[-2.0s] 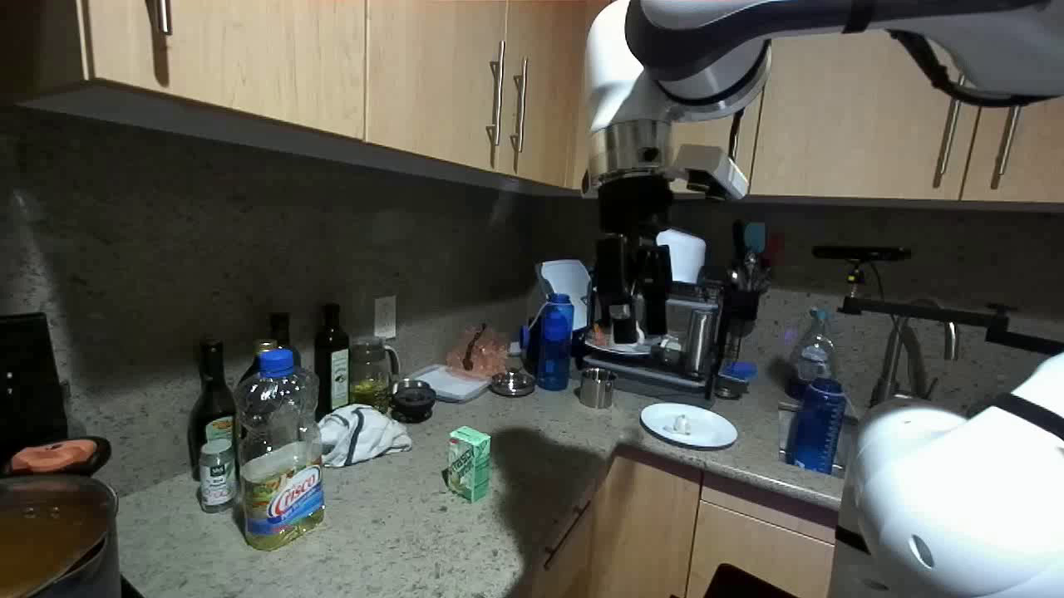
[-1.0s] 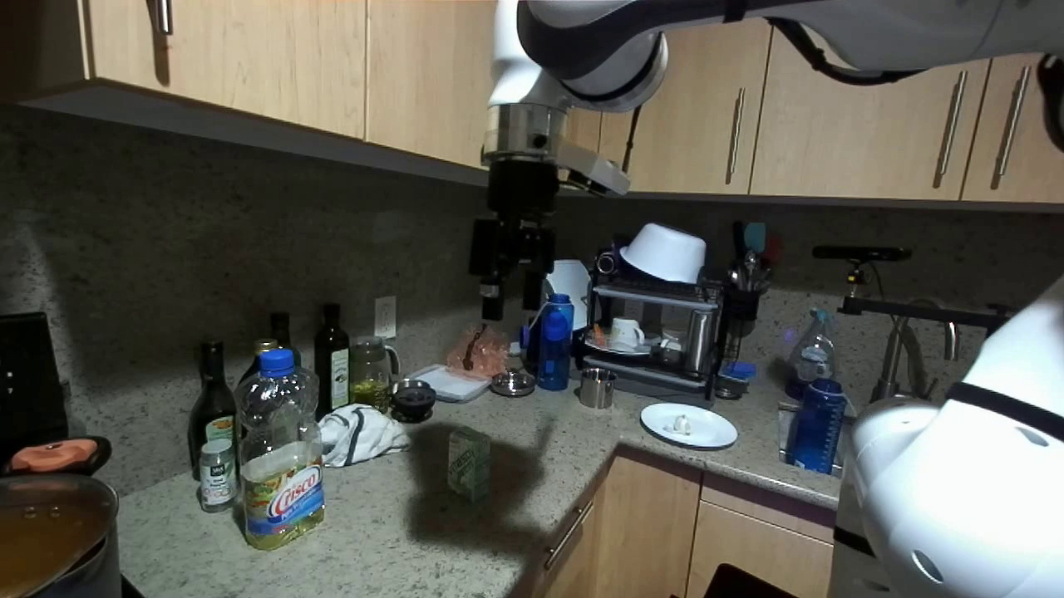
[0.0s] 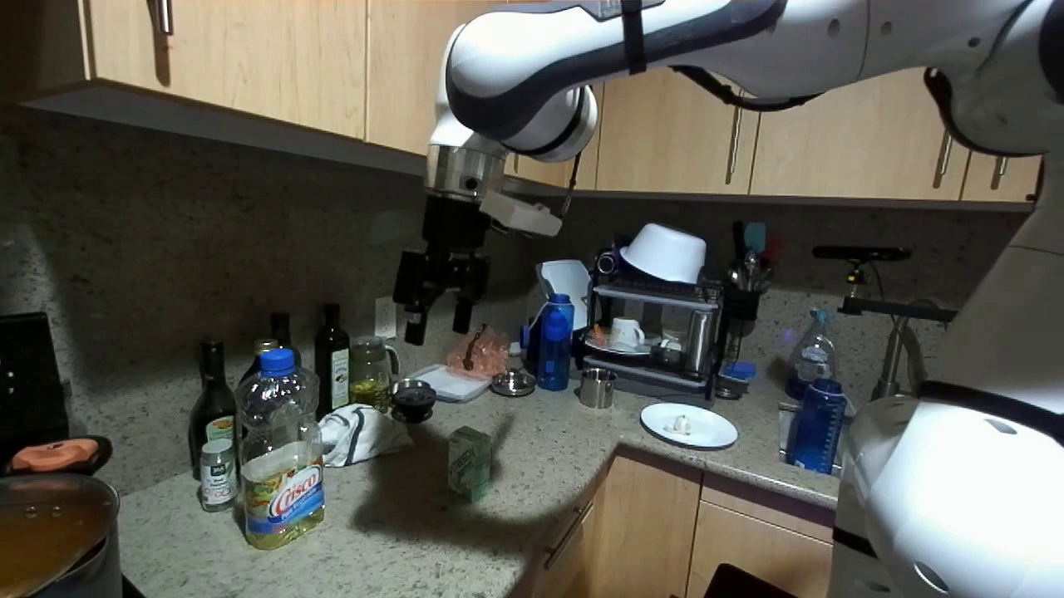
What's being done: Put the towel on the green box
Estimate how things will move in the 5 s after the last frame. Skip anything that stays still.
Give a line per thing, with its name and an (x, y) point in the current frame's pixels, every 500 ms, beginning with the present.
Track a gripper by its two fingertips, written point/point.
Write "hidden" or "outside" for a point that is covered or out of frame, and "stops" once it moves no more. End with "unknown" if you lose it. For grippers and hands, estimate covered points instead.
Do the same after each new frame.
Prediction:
gripper: (457, 332)/(415, 342) (420, 373)/(379, 391) (412, 376)/(371, 395) (395, 395)/(348, 411) (369, 380)/(324, 397) (373, 379)/(328, 396) (392, 382)/(348, 397) (378, 400)/(334, 413) (376, 407)/(335, 420) (363, 421)/(340, 429) (346, 404)/(344, 405)

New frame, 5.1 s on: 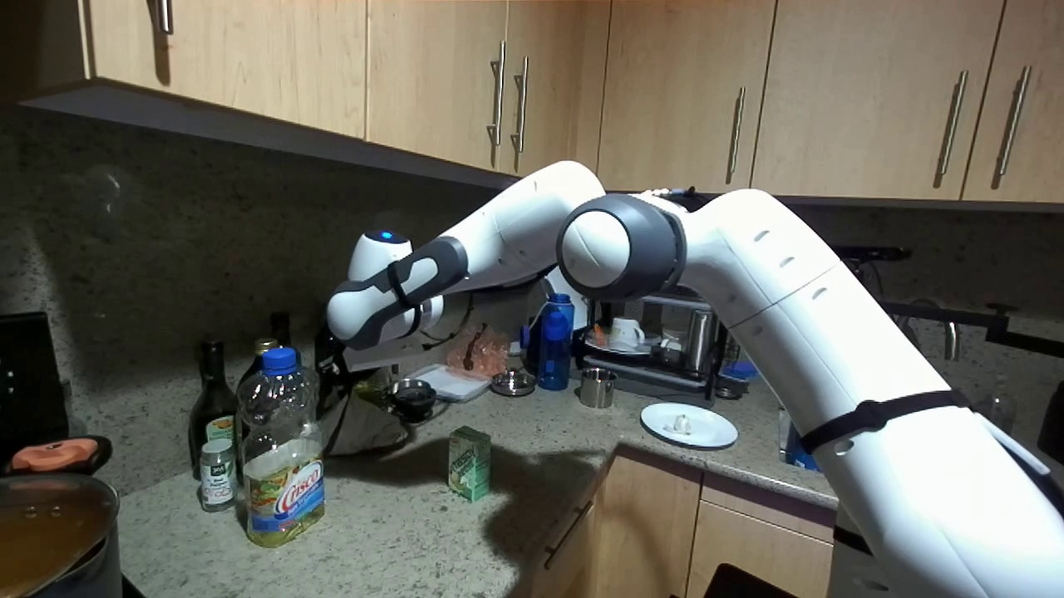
white towel with dark stripes: (351, 425) (352, 415) (357, 402) (367, 383) (378, 372) (392, 367) (421, 362) (465, 355) (511, 348) (529, 347) (530, 360)
gripper: (346, 394)/(344, 394) (352, 366)/(350, 367) (364, 341)/(362, 341) (373, 311)/(370, 311) (392, 295)/(389, 295) (410, 280)/(408, 279) (449, 273)/(447, 273) (488, 264)/(486, 264) (521, 249)/(519, 249) (537, 248)/(535, 248) (536, 255)/(534, 255)

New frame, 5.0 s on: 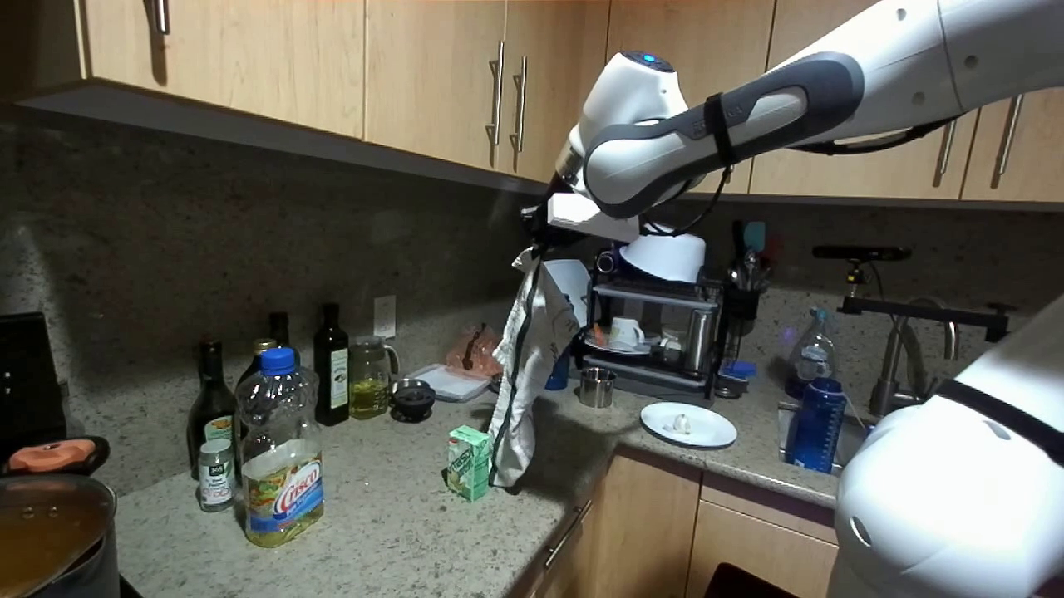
white towel with dark stripes: (530, 360) (531, 368) (547, 360) (543, 340) (526, 341) (516, 349) (512, 358) (500, 369) (484, 381) (466, 412) (448, 458)
gripper: (536, 255)/(534, 255) (541, 257)/(539, 257) (564, 251)/(562, 251) (554, 226)/(552, 226) (529, 225)/(526, 226) (533, 227)/(530, 228) (517, 243)/(515, 243) (516, 270)/(514, 270) (480, 276)/(477, 276) (436, 273)/(433, 274) (421, 294)/(411, 298)

